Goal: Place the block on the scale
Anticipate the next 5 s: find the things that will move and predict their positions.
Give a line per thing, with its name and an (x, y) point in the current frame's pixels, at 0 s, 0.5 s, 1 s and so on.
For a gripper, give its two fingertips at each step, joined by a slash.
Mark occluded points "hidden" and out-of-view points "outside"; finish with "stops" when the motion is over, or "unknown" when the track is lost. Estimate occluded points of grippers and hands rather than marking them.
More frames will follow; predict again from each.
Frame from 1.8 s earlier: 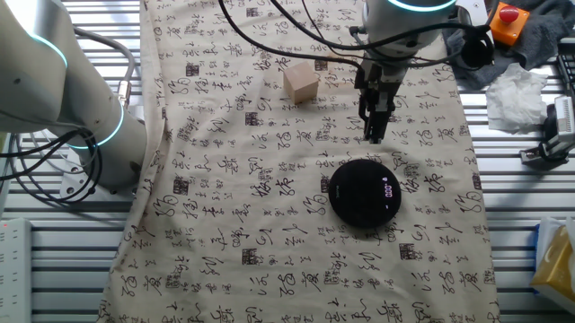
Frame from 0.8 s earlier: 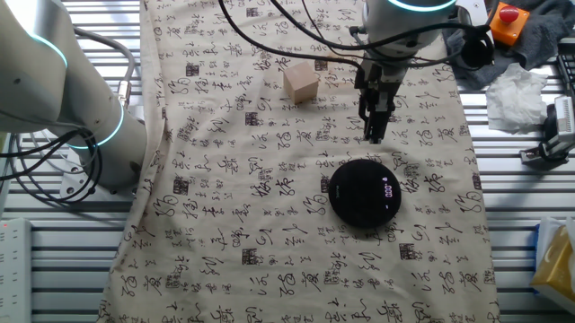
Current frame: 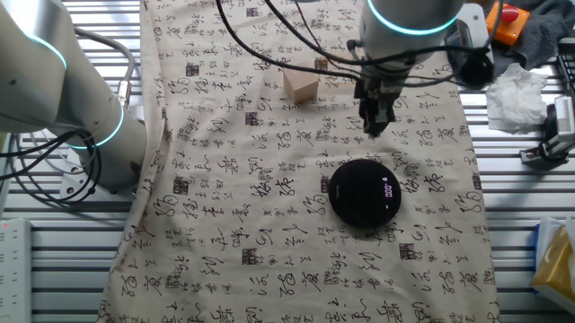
gripper: (365, 99)/(368, 131) (369, 110)/(370, 118) (372, 112)/(372, 112) (376, 107)/(376, 107) (382, 102)/(382, 102) (385, 86)/(386, 103) (385, 81)/(387, 104) (386, 75)/(388, 102) (387, 73)/(388, 100) (389, 72)/(390, 99) (383, 67)/(383, 93)

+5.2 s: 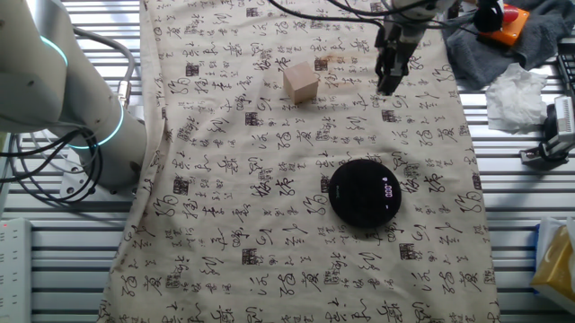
gripper: (380, 66)/(380, 92) (379, 67)/(380, 93) (375, 70)/(378, 96) (372, 74)/(375, 100) (370, 75)/(377, 100) (369, 75)/(377, 100) (369, 75)/(378, 100) (369, 75)/(377, 100) (369, 75)/(378, 100) (370, 74)/(377, 99) (373, 69)/(379, 93)

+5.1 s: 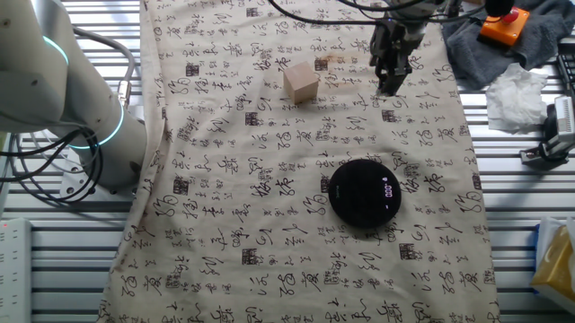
gripper: (373, 69)/(379, 94) (368, 62)/(373, 87) (356, 60)/(361, 84) (346, 57)/(350, 80) (341, 55)/(345, 78) (333, 49)/(338, 79) (326, 51)/(330, 81) (321, 52)/(325, 82) stops

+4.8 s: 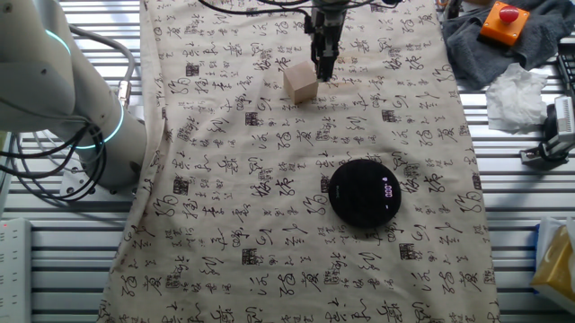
gripper: (317, 52)/(321, 81) (322, 52)/(326, 82) (326, 52)/(330, 82) (326, 54)/(329, 84) (325, 57)/(328, 86) (321, 58)/(325, 87) (315, 57)/(320, 86) (312, 59)/(319, 86) (309, 61)/(318, 87) (307, 62)/(317, 87) (304, 66)/(316, 91)

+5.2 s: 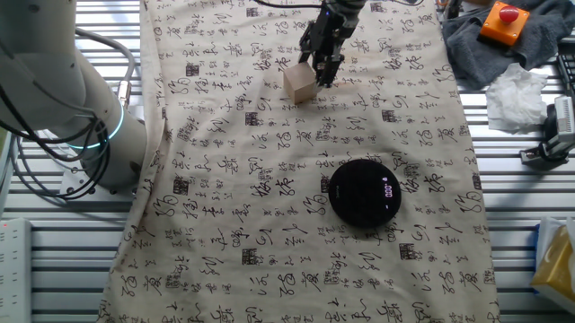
gripper: (302, 68)/(314, 93) (303, 70)/(314, 94) (302, 70)/(314, 95) (302, 70)/(313, 96) (303, 69)/(313, 95) (303, 68)/(313, 94) (302, 69)/(312, 95) (303, 74)/(310, 93) (304, 73)/(311, 93) (306, 70)/(313, 90) (316, 73)/(326, 93)

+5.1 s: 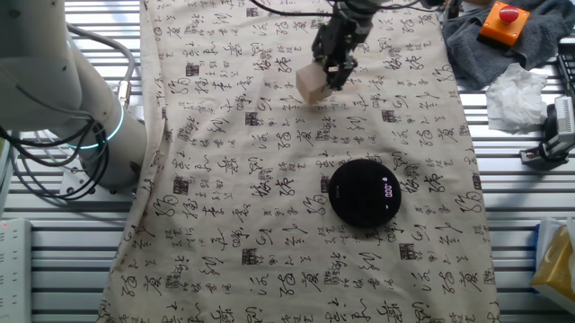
wooden block: (314, 83) (326, 94) (338, 105) (346, 111) (349, 111) (348, 112) stops
gripper: (318, 74)/(328, 94) (328, 82)/(340, 103) (339, 93)/(353, 115) (348, 98)/(363, 120) (347, 98)/(363, 119) (347, 99)/(362, 119) (348, 99)/(362, 120) (348, 99)/(361, 120) (348, 99)/(361, 120) (348, 100)/(362, 120) (348, 115)/(363, 136)

